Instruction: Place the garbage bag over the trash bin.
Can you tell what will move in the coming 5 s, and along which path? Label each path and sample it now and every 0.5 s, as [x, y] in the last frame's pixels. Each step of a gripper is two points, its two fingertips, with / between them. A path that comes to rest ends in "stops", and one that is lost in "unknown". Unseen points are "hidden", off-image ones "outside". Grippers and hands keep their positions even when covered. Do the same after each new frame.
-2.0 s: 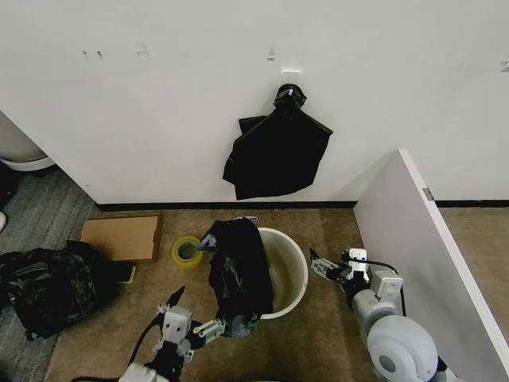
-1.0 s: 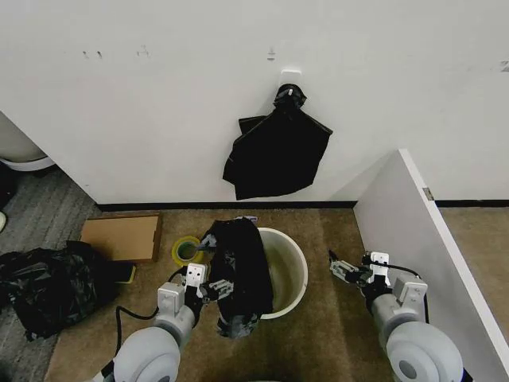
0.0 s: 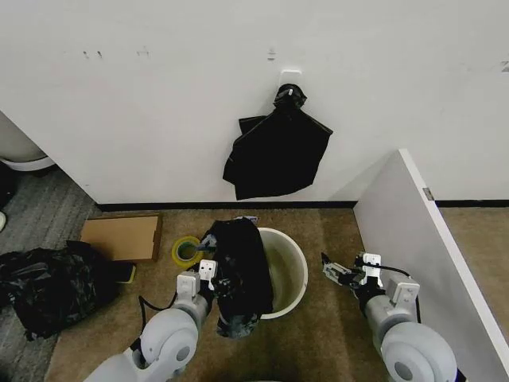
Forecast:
black garbage bag: [239, 275] [239, 274] [238, 271] [237, 266] [244, 254] [252, 251] [254, 254] [254, 255] [250, 251] [248, 246] [255, 246]
white trash bin: [262, 273] [262, 273] [261, 272] [261, 271] [270, 256] [280, 252] [282, 257] [282, 258] [272, 254] [257, 250] [254, 250]
robot's left gripper: [212, 271]/[240, 275] [220, 275]/[237, 277] [231, 274]/[232, 274] [228, 263]/[228, 263] [235, 244]/[235, 244] [244, 241]/[245, 241] [245, 245]/[245, 245] [245, 245]/[245, 245] [235, 243]/[235, 243] [217, 238]/[218, 238] [214, 240]/[214, 240]
robot's right gripper: [356, 260]/[324, 256] [354, 261]/[323, 257] [355, 262]/[323, 258] [349, 254]/[316, 253] [314, 246]/[279, 262] [293, 258]/[260, 273] [277, 258]/[249, 269] [263, 262]/[256, 265] [271, 255]/[271, 255] [306, 238]/[306, 238] [325, 237]/[325, 237]

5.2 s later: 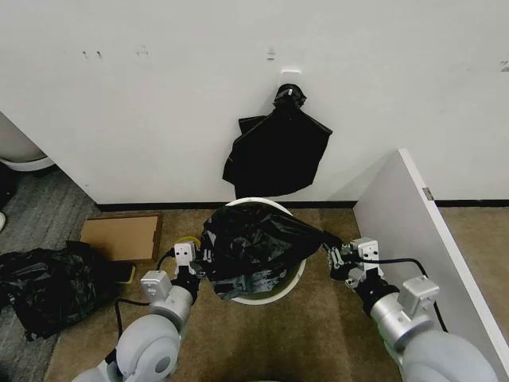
black garbage bag: [256, 247] [254, 257] [255, 267] [262, 271] [262, 274] [263, 276] [262, 281] [259, 275] [265, 268] [274, 270] [256, 251]
white trash bin: [254, 251] [256, 258] [259, 264] [266, 268] [269, 270] [270, 273] [272, 279] [269, 283] [268, 279] [272, 278] [261, 264]
robot's left gripper: [215, 240]/[215, 240] [216, 253]/[216, 253] [220, 253]/[220, 253] [227, 255]/[228, 255] [231, 257]/[231, 257] [232, 260]/[232, 260] [234, 260]/[234, 260] [232, 260]/[232, 260] [231, 254]/[231, 254] [233, 252]/[233, 252] [219, 243]/[219, 243]
robot's right gripper: [325, 236]/[322, 237] [317, 238]/[296, 256] [306, 233]/[284, 269] [293, 243]/[282, 275] [277, 251]/[270, 280] [267, 264]/[264, 279] [265, 277]/[265, 277] [288, 229]/[288, 229] [308, 229]/[308, 229] [323, 241]/[323, 241] [329, 243]/[325, 244]

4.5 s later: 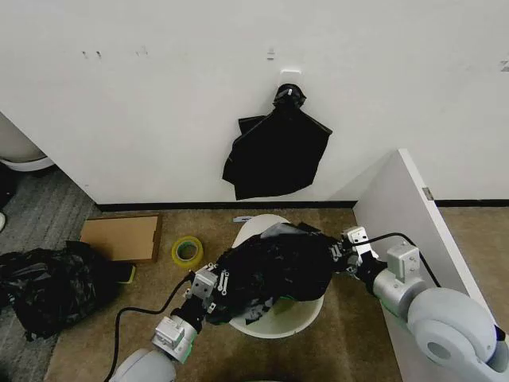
black garbage bag: [274, 270] [256, 251] [243, 241] [253, 246] [262, 250] [263, 251] [263, 250] [251, 240] [246, 243] [242, 246] [242, 251]
white trash bin: [272, 278] [261, 264] [251, 255] [257, 258] [264, 262] [265, 263] [264, 262] [255, 248] [250, 243] [246, 239] [249, 242]
robot's left gripper: [233, 252]/[233, 252] [219, 243]/[219, 243] [210, 241]/[210, 241] [219, 243]/[220, 243] [228, 244]/[228, 244] [227, 245]/[228, 245] [228, 245]/[228, 245] [215, 238]/[215, 238] [207, 239]/[208, 239] stops
robot's right gripper: [323, 241]/[323, 241] [329, 243]/[325, 244] [338, 238]/[316, 240] [294, 263]/[268, 262] [267, 273]/[240, 277] [276, 273]/[253, 276] [268, 273]/[260, 273] [278, 274]/[278, 274] [279, 284]/[279, 284] [274, 316]/[274, 316] [275, 325]/[275, 325]

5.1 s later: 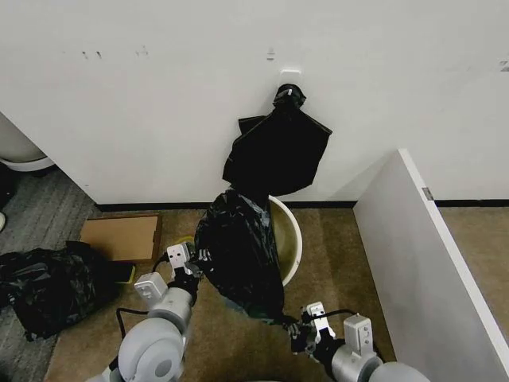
black garbage bag: [242, 252] [239, 248] [238, 251] [243, 253] [248, 256] [253, 257] [256, 255] [259, 253] [258, 251] [253, 248] [247, 246]
white trash bin: [250, 243] [243, 240] [241, 241] [247, 244] [253, 246] [257, 248] [258, 249] [259, 251] [257, 250] [253, 248] [248, 245]
robot's right gripper: [278, 321]/[278, 321] [295, 305]/[286, 310] [311, 282]/[284, 297] [294, 254]/[270, 271] [293, 258]/[278, 268] [292, 260]/[286, 264] [298, 253]/[298, 253] [316, 243]/[316, 243] [320, 246]/[320, 246] [320, 245]/[319, 246] [329, 242]/[309, 248]

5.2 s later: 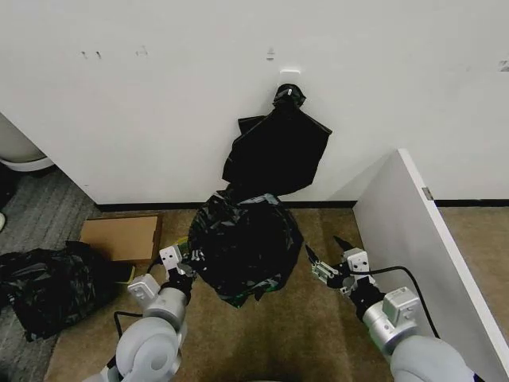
black garbage bag: [244, 245] [235, 237] [237, 238] [241, 240] [240, 240] [243, 241] [248, 244] [236, 235] [225, 230] [245, 247] [254, 256]
white trash bin: [246, 244] [235, 238] [237, 238] [241, 240] [240, 240] [243, 242] [248, 245] [236, 236] [226, 232] [246, 246] [254, 251]
robot's left gripper: [203, 242]/[203, 242] [192, 238]/[192, 238] [198, 238]/[198, 238] [201, 239]/[202, 239] [201, 238]/[201, 238] [206, 239]/[206, 239] [214, 249]/[214, 249] [203, 242]/[203, 242] [190, 239]/[190, 238] [206, 238]/[206, 238] [212, 239]/[212, 239]
robot's right gripper: [336, 240]/[309, 248] [302, 271]/[270, 286] [281, 289]/[257, 283] [278, 283]/[265, 279] [270, 287]/[270, 287] [274, 298]/[274, 298] [286, 292]/[286, 292] [300, 293]/[286, 294] [317, 281]/[286, 287] [325, 223]/[291, 246] [317, 221]/[285, 250]

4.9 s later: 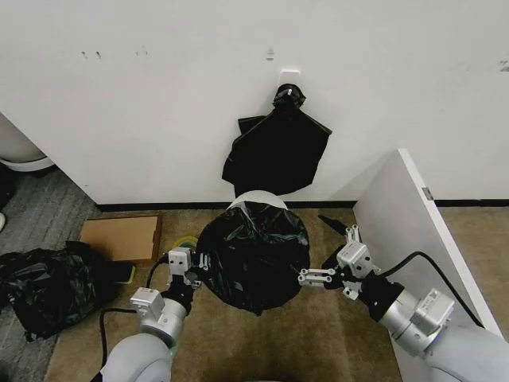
black garbage bag: [254, 256] [254, 255] [254, 255] [258, 258] [270, 266] [280, 267] [262, 254] [244, 244] [255, 252] [287, 255] [301, 255]
white trash bin: [254, 251] [254, 251] [254, 251] [258, 255] [269, 263] [278, 257] [261, 250] [244, 244] [256, 252] [287, 255] [301, 255]
robot's left gripper: [212, 239]/[212, 239] [213, 238]/[213, 238] [213, 238]/[213, 238] [217, 241]/[217, 241] [226, 245]/[226, 245] [236, 239]/[236, 239] [222, 231]/[222, 231] [204, 235]/[204, 235] [213, 240]/[213, 240] [252, 241]/[252, 241] [268, 243]/[268, 243]
robot's right gripper: [317, 221]/[285, 250] [312, 225]/[285, 247] [299, 234]/[290, 241] [296, 233]/[296, 233] [312, 212]/[312, 212] [326, 217]/[326, 217] [330, 220]/[327, 221] [357, 212]/[337, 214] [332, 243]/[305, 248] [296, 260]/[288, 266] [292, 265]/[292, 265]

